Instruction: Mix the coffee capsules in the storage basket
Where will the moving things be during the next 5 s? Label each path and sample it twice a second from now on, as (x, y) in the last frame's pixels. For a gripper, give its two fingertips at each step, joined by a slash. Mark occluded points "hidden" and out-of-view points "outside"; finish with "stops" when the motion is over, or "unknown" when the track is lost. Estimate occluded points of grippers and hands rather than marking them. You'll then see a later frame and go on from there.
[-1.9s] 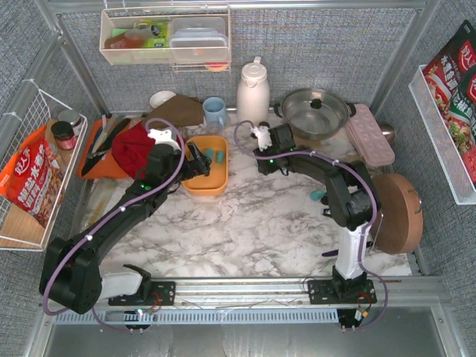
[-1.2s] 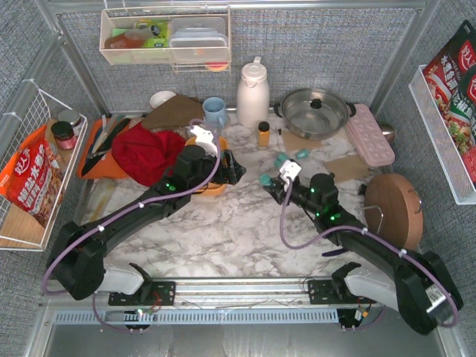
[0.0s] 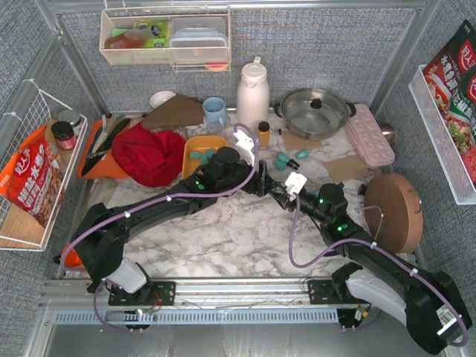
robot's left gripper: (262, 177)/(277, 184) (269, 181)/(276, 184) (260, 174)/(270, 178) (204, 163)/(215, 161) (193, 171)/(203, 168) (187, 177)/(205, 173) (175, 166)/(199, 159) (171, 168)/(195, 162) (176, 171)/(199, 165) (178, 170)/(202, 165) (180, 169)/(203, 164)
robot's right gripper: (267, 189)/(270, 183) (267, 189)/(271, 183) (263, 195)/(275, 177) (267, 185)/(287, 167) (294, 171)/(320, 170) (295, 174)/(315, 172) (288, 175)/(302, 173) (271, 162)/(283, 159) (270, 163)/(282, 160) (271, 162)/(282, 159) (275, 168)/(287, 166)

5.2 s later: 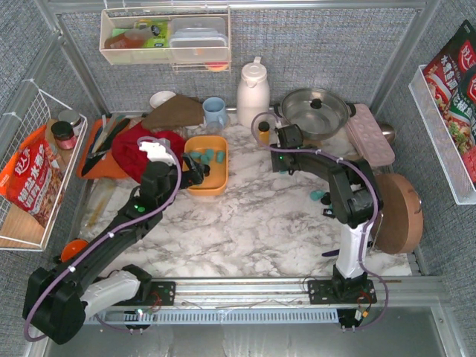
teal coffee capsule: (283, 170) hidden hidden hidden hidden (257, 185) (258, 186) (258, 186) (259, 186) (258, 184) (257, 182)
robot's left gripper: (180, 169)/(203, 164) (179, 170)/(202, 165) (180, 170)/(203, 165) (197, 166)/(218, 163) (232, 174)/(248, 177) (242, 174)/(255, 178) (245, 173)/(257, 177) (246, 176)/(258, 179) (252, 180)/(261, 183) (255, 180)/(259, 181) (252, 176)/(256, 178)
robot's right gripper: (275, 168)/(286, 166) (278, 169)/(286, 168) (276, 169)/(284, 168) (257, 184)/(263, 177) (251, 188)/(256, 178) (251, 189)/(256, 180) (252, 190)/(256, 180) (252, 190)/(256, 180) (251, 189)/(256, 179) (251, 188)/(255, 178) (249, 193)/(262, 167)

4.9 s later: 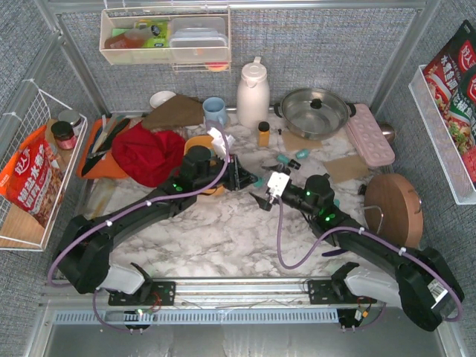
teal coffee capsule: (257, 182) hidden hidden hidden hidden (217, 184) stops
robot's left gripper: (253, 176)/(257, 178) (229, 161)/(235, 162) (197, 154)/(203, 153) (197, 156)/(202, 154) (194, 159)/(208, 155) (180, 157)/(203, 150) (171, 162)/(194, 156) (173, 165)/(196, 160) stops
robot's right gripper: (249, 192)/(261, 168) (257, 188)/(274, 165) (284, 168)/(311, 159) (293, 167)/(321, 163) (293, 172)/(320, 170) (291, 169)/(308, 166) (287, 159)/(298, 153) (290, 166)/(300, 159) (288, 169)/(296, 163) (288, 171)/(292, 167) (283, 171)/(288, 166)

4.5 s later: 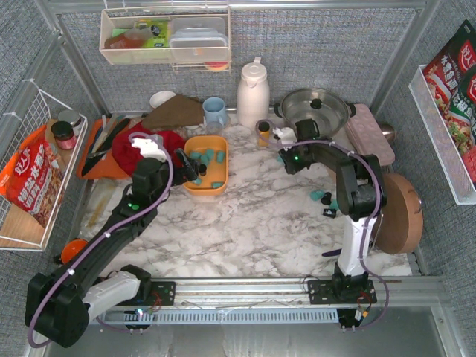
robot's left gripper: (176, 165)/(198, 160) (177, 165)/(199, 160) (198, 163)/(218, 161) (236, 175)/(253, 180) (250, 182)/(265, 189) (256, 184)/(267, 189) (259, 183)/(266, 186) (236, 170)/(245, 171) (204, 164)/(214, 163) (204, 168)/(214, 166) (198, 165)/(211, 162)
robot's right gripper: (288, 171)/(292, 168) (283, 171)/(287, 166) (257, 190)/(260, 184) (255, 198)/(258, 190) (257, 192)/(260, 185) (258, 192)/(261, 184) (257, 194)/(262, 181) (256, 194)/(264, 175) (264, 177)/(279, 162) (272, 176)/(288, 164) (275, 169)/(291, 160)

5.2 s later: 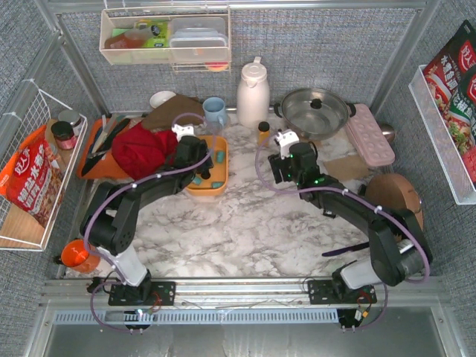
robot's left gripper: (196, 162)/(211, 158) (187, 159)/(209, 153) (183, 166)/(206, 161) (184, 168)/(206, 164) (184, 168)/(207, 164) (186, 168)/(208, 164) (193, 168)/(214, 164) (234, 168)/(253, 171) (253, 175)/(269, 179) (260, 178)/(272, 181) (264, 178)/(273, 180)
robot's right gripper: (275, 168)/(292, 161) (274, 162)/(289, 156) (278, 165)/(289, 155) (282, 167)/(289, 158) (280, 166)/(284, 161) (282, 170)/(285, 165) (270, 168)/(274, 163) (262, 186)/(265, 180) stops

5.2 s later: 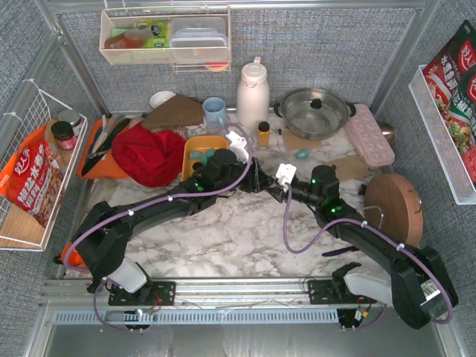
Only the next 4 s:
robot's left gripper: (264, 178)/(273, 180) (253, 172)/(262, 173) (208, 164)/(218, 163) (199, 170)/(221, 166) (193, 166)/(216, 162) (193, 167)/(216, 163) (194, 167)/(217, 163) (195, 167)/(218, 163) (198, 167)/(220, 164)
robot's right gripper: (261, 186)/(265, 178) (262, 186)/(271, 169) (282, 172)/(297, 163) (322, 184)/(340, 189) (339, 194)/(351, 203) (331, 193)/(337, 198) (330, 195)/(337, 202) (330, 200)/(334, 202) (324, 186)/(330, 189)

